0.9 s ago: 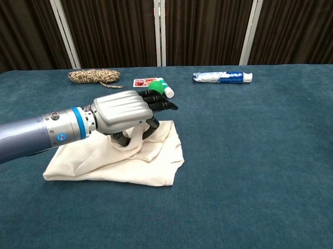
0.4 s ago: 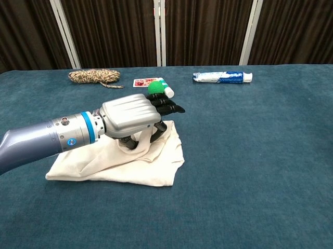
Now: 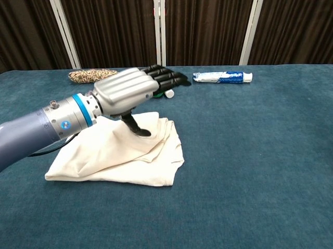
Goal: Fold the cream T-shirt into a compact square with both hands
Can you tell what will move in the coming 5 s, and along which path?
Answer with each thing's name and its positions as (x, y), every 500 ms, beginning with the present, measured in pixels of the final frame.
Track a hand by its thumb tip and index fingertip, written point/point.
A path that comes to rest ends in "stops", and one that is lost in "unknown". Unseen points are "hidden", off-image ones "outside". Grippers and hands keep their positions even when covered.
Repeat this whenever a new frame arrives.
silver robot hand with black fingers: (149, 134)/(189, 84) (132, 108)/(158, 69) (114, 111)/(128, 92) (117, 125)/(126, 113) (122, 131)/(128, 122) (124, 131)/(127, 124) (124, 130)/(127, 126) (130, 145)/(134, 141) (136, 168)/(151, 152) (139, 172)/(163, 136) (136, 152)/(165, 93)

